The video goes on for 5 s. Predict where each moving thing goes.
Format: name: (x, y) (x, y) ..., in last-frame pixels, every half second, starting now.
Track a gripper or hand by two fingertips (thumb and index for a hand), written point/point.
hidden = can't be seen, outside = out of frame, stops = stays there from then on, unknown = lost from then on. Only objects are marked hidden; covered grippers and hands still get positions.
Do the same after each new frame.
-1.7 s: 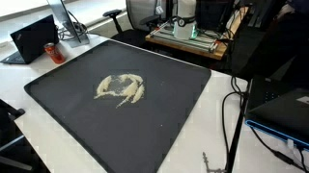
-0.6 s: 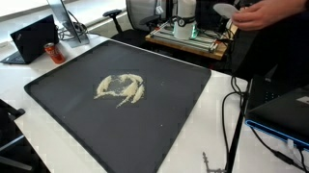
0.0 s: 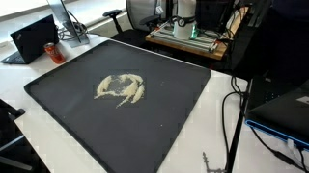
white plastic scraper: hidden hidden hidden hidden hidden hidden (150, 1) (142, 3) (137, 17) (138, 38) (146, 52)
gripper: outside outside outside outside outside outside outside (148, 2)/(149, 2) (136, 23)/(137, 23) (140, 42)/(141, 42) (151, 55)/(151, 56)

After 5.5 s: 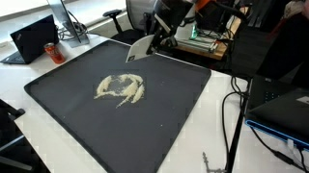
white plastic scraper: (141, 49) (121, 49) (102, 57) (92, 62) (90, 64) (81, 61) (76, 56) (81, 49) (92, 44) (106, 44) (117, 46)
human hand: outside (277, 3)/(272, 15) (256, 2)/(253, 13) outside outside outside outside outside outside outside outside
gripper: (147, 53)/(148, 53) (129, 52)/(130, 53) (106, 62)/(107, 63) (103, 65)/(103, 66) (98, 66)/(98, 67) (91, 65)/(91, 66) (82, 60)/(82, 60) (86, 54)/(86, 54) (97, 48)/(97, 48) (112, 47)/(112, 48) (123, 49)/(122, 49)

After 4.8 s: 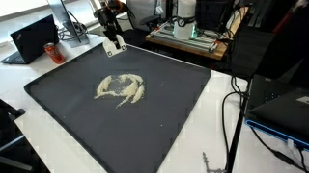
white plastic scraper: (114, 46) (120, 48) (120, 48) (114, 47) (111, 44) (108, 37) (104, 28) (104, 20) (112, 20) (121, 22) (128, 25)
gripper: (119, 48)/(119, 49) (126, 50)/(125, 50) (125, 51)/(124, 51) (119, 50)/(119, 50) (117, 48)/(117, 47) (116, 45)/(116, 44) (108, 34)/(108, 33) (108, 27)/(108, 26) (118, 29)/(118, 29) (128, 31)/(128, 32) (136, 33)/(137, 34)

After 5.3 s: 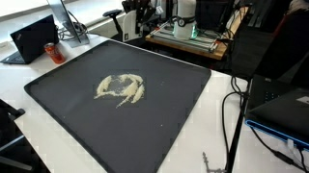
white plastic scraper: (132, 26) (159, 38) (170, 60) (163, 76) (156, 83) (150, 90) (144, 93) (137, 93) (131, 93) (124, 91) (121, 89)
gripper: (136, 33)/(136, 33) (164, 45)/(165, 45) (172, 64)/(173, 64) (160, 78)/(161, 78) (157, 82)/(158, 82) (154, 88)/(154, 88) (147, 94)/(147, 94) (142, 94)/(142, 95) (135, 93)/(135, 93) (128, 90)/(129, 90) (126, 87)/(127, 88)

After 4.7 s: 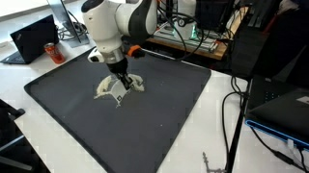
white plastic scraper: (122, 90) (121, 89) (119, 88) (117, 88) (115, 87) (112, 85) (108, 81) (105, 70) (113, 57) (121, 49) (132, 47)
gripper: (127, 88)/(127, 89) (126, 87)/(126, 87) (126, 87)/(126, 88) (123, 89)/(123, 89) (122, 89)/(122, 89) (118, 87)/(118, 88) (115, 84)/(115, 84) (111, 74)/(112, 74) (121, 64)/(122, 64) (124, 53)/(125, 53) (130, 54)/(131, 54)

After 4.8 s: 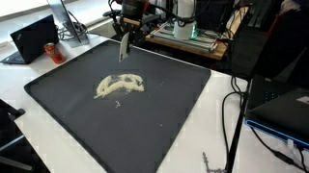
white plastic scraper: (125, 47) (142, 46) (164, 47) (176, 54) (181, 64) (182, 71) (182, 72) (182, 72) (174, 71) (148, 66) (127, 57)
gripper: (126, 53)/(127, 53) (140, 52)/(140, 52) (160, 50)/(160, 50) (169, 53)/(170, 53) (176, 64)/(177, 64) (174, 70)/(175, 70) (174, 68)/(174, 69) (177, 69)/(178, 69) (170, 69)/(171, 69) (146, 65)/(146, 65) (129, 58)/(129, 58)

